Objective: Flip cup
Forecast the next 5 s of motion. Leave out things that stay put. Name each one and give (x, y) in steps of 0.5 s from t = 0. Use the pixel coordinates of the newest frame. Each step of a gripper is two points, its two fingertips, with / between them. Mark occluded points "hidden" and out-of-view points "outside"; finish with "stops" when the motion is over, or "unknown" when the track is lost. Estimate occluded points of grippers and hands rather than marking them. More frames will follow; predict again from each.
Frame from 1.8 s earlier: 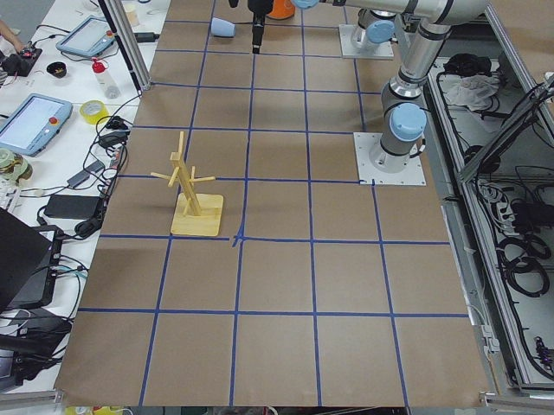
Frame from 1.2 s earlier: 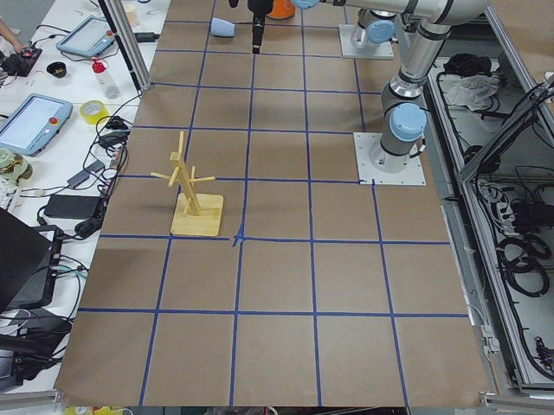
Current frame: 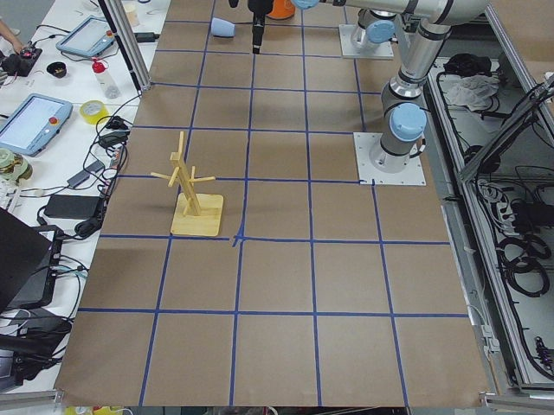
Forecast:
light blue cup: (222, 28) (222, 28) (222, 28) (222, 28) (222, 28) (222, 28) (222, 27) (219, 24) (215, 43) (218, 62) (226, 78)
robot's right gripper: outside outside outside (235, 15)/(238, 4) (229, 28)/(233, 17) (225, 33)/(229, 23) (224, 36)/(228, 27) (221, 31)/(222, 23) (223, 50)/(217, 41) (228, 68)/(215, 61) (238, 85)/(222, 81)

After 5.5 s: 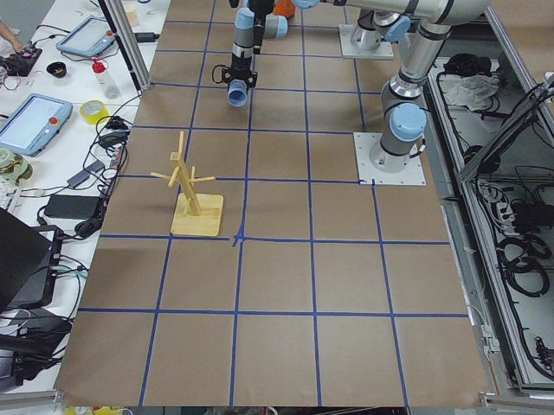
robot's left gripper: (256, 54)/(258, 38) (257, 55)/(258, 38) (257, 54)/(258, 38) (257, 54)/(258, 38) (259, 55)/(260, 39) (260, 64)/(261, 45) (249, 83)/(251, 59) (244, 102)/(244, 79) (241, 111)/(240, 88) (241, 108)/(239, 87) (245, 104)/(242, 85)
robot's right gripper: (245, 93)/(229, 90) (249, 95)/(233, 93) (252, 98)/(236, 97) (254, 95)/(234, 94) (252, 71)/(232, 65) (255, 28)/(243, 16) outside outside outside outside outside

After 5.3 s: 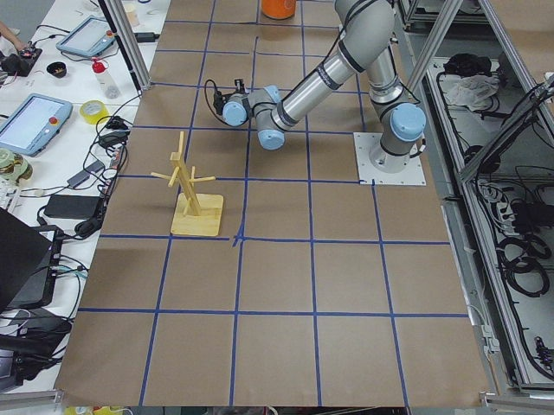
light blue cup: hidden hidden hidden hidden (221, 119) (217, 128) (213, 137) stops
robot's left gripper: (244, 99)/(242, 84) (242, 89)/(242, 87) (241, 86)/(240, 85) (231, 99)/(231, 98) (221, 110)/(221, 109) (218, 121)/(218, 120) (217, 127)/(218, 127) (216, 129)/(219, 124) (216, 119)/(223, 105) (233, 89)/(240, 74) (251, 67)/(254, 50)

